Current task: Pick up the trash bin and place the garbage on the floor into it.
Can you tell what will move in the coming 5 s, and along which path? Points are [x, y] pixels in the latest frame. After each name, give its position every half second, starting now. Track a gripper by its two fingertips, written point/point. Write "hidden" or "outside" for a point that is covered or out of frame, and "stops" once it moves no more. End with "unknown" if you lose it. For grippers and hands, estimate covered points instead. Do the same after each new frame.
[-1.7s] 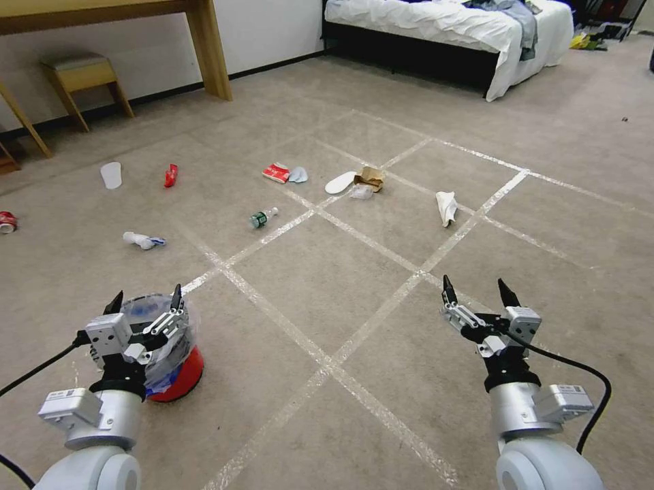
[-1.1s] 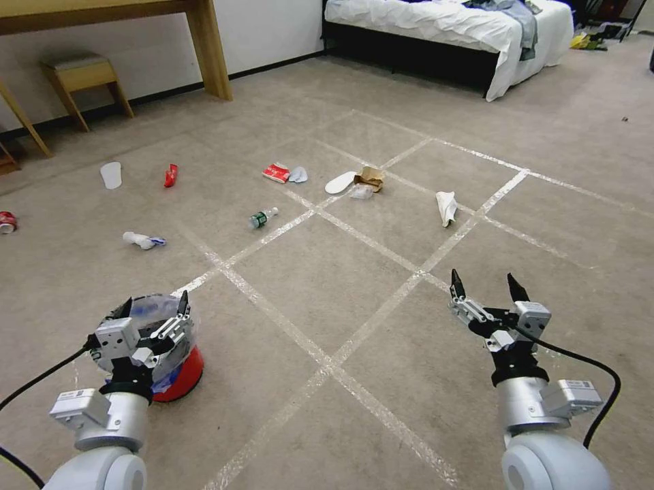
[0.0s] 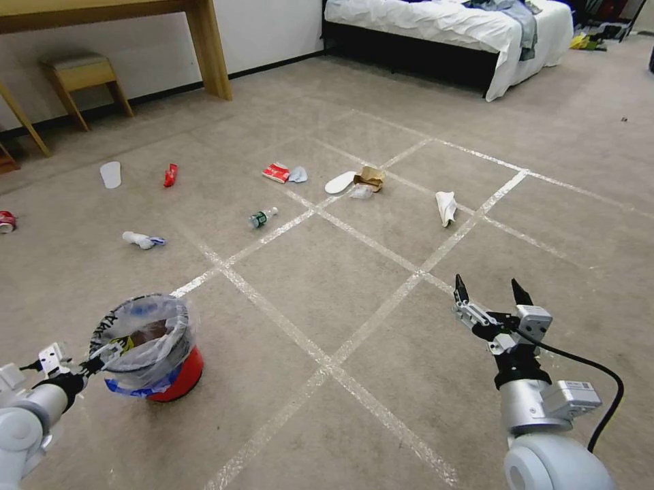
red trash bin with plastic liner: [148, 348] [148, 348] [148, 348] [148, 348] [148, 348] [148, 348] [147, 349] [146, 352] [138, 351] [134, 352] [132, 353]
robot's left gripper: [91, 364]/[127, 340] [75, 372]/[111, 348] [72, 372]/[106, 347] [74, 367]/[107, 343] [82, 366]/[115, 343] [98, 359]/[124, 341] [107, 355]/[118, 349] [109, 354]/[110, 354] [95, 347]/[95, 347] [89, 354]/[89, 353] [86, 356]/[87, 356]
robot's right gripper: [516, 283]/[460, 277] [516, 291]/[460, 285] [513, 296]/[457, 290] [506, 289]/[452, 284] [503, 287]/[451, 281] [505, 289]/[452, 282] [505, 289]/[453, 282] [503, 286]/[451, 280] [516, 280]/[462, 273] [532, 269]/[475, 263] [522, 270]/[467, 264]

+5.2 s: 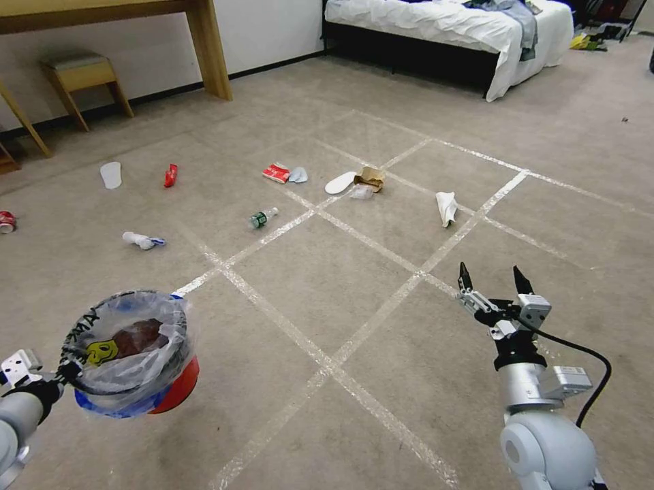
red trash bin with plastic liner: [130, 353] [129, 353] [126, 355] [117, 357] [106, 359] [97, 361] [89, 362] stops
plastic bottle with green label: [263, 217] [261, 227] [259, 238] [257, 252] [254, 266] [250, 282] [246, 299] [241, 320] [237, 339] [237, 345] [237, 345]
robot's left gripper: [85, 357]/[85, 357] [84, 358]/[84, 358] [81, 360]/[81, 360] [71, 361]/[72, 361] [57, 366]/[58, 365] [50, 368]/[51, 367] [37, 371]/[38, 370] [36, 371]/[36, 371] [41, 371]/[41, 371] stops
robot's right gripper: [518, 270]/[465, 264] [513, 268]/[460, 263] [508, 269]/[456, 264] [507, 266]/[455, 261] [503, 266]/[453, 262] [505, 266]/[454, 262] [508, 266]/[456, 262] [507, 267]/[455, 262] [503, 269]/[452, 265] stops

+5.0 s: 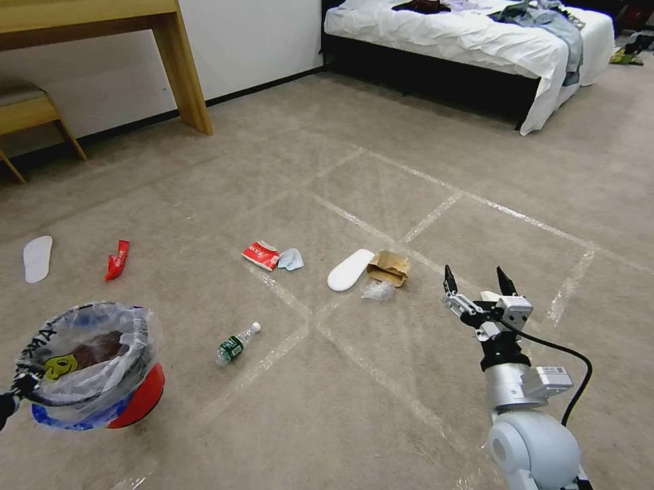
plastic bottle with green label: [237, 345] [236, 353] [235, 357] [241, 355] [263, 348] [284, 342] [291, 341] [291, 345] [290, 353] [290, 362] [290, 371]

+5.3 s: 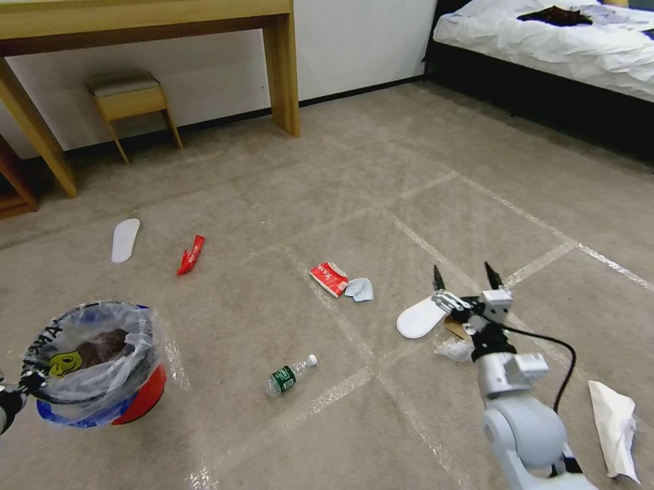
red trash bin with plastic liner: [94, 363] [94, 363] [87, 366] [75, 374] [73, 377] [74, 377] [76, 377] [81, 371] [84, 367] [88, 364] [103, 352]
plastic bottle with green label: [290, 376] [290, 376] [290, 376] [290, 376] [290, 376] [290, 376] [290, 376] [292, 379] [292, 378] [289, 360] [284, 279]
robot's left gripper: [48, 369]/[48, 369] [51, 365]/[51, 365] [37, 375]/[38, 374] [17, 389]/[17, 389] [17, 390]/[18, 389] [22, 391]/[23, 390] [22, 390]/[22, 390] [27, 384]/[28, 384] [31, 381]/[31, 381] [35, 377]/[36, 377] [52, 361]/[53, 360]
robot's right gripper: [483, 263]/[433, 266] [387, 268]/[352, 288] [311, 297]/[301, 335] [272, 340]/[282, 376] [283, 351]/[298, 385] [293, 359]/[306, 393] [292, 366]/[301, 394] [287, 369]/[294, 394] [287, 375]/[291, 390] [283, 357]/[283, 360] [284, 274]/[283, 277]

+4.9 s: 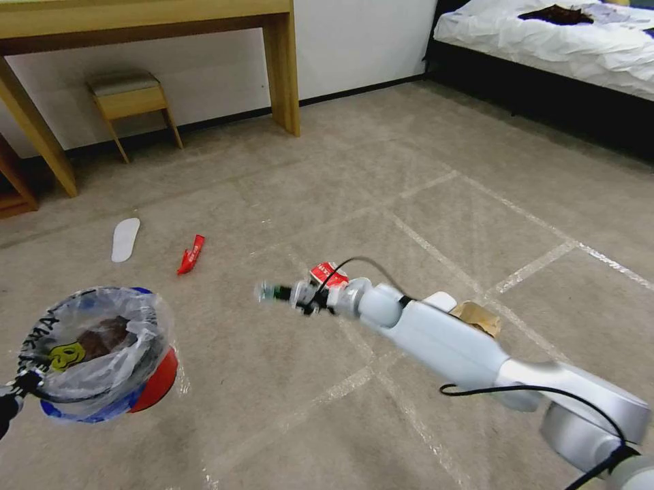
red trash bin with plastic liner: [98, 354] [123, 343] [140, 335] [144, 334] [143, 334] [143, 334] [143, 335] [142, 336] [143, 338] [142, 340] [137, 343]
plastic bottle with green label: [281, 293] [257, 238] [172, 231] [107, 264] [99, 293] [103, 307] [108, 312] [121, 321] [134, 337] [136, 344] [130, 347]
robot's left gripper: [48, 364]/[48, 363] [86, 343]/[87, 343] [95, 336]/[95, 336] [96, 337]/[97, 336] [97, 334]/[98, 334] [99, 335]/[99, 334] [97, 336]/[97, 336] [96, 337]/[97, 337] [97, 339]/[98, 339] [97, 343]/[97, 343] [93, 344]/[93, 344]
robot's right gripper: [279, 288]/[278, 292] [277, 225]/[275, 228] [154, 229]/[150, 233] [113, 265]/[109, 270] [106, 294]/[103, 299] [108, 307]/[104, 311] [116, 309]/[113, 313] [131, 303]/[120, 318] [144, 292]/[114, 332] [141, 247]/[100, 292] [149, 183]/[97, 223]

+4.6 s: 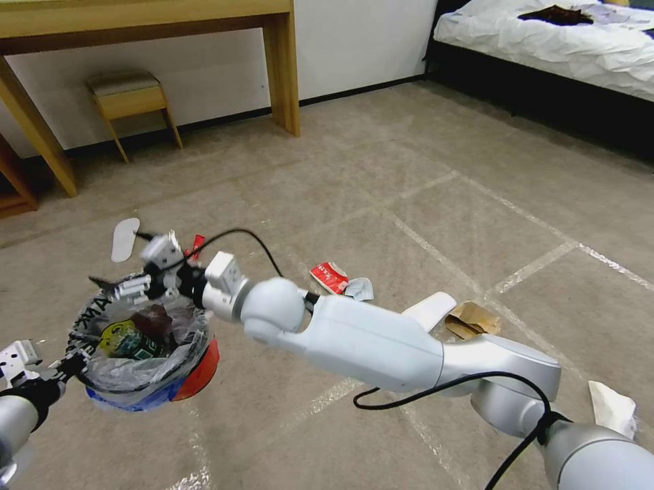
red trash bin with plastic liner: [142, 340] [135, 343] [130, 346] [128, 349] [127, 354] [125, 358] [122, 358] [119, 360] stops
plastic bottle with green label: [136, 345] [129, 348] [122, 350] [121, 354] [120, 360] [118, 364] [115, 363] [111, 365] stops
robot's left gripper: [95, 344]/[96, 344] [91, 345]/[91, 344] [80, 350]/[80, 350] [76, 355]/[76, 354] [78, 360]/[79, 360] [76, 363]/[76, 363] [73, 363]/[74, 363] [68, 367]/[69, 367] stops
robot's right gripper: [139, 233]/[95, 278] [163, 154]/[109, 191] [372, 104]/[325, 123] [481, 153]/[431, 163] [479, 222]/[432, 225] [471, 241]/[425, 245] [469, 241]/[423, 245] [466, 244]/[420, 248] [463, 247]/[417, 253] stops

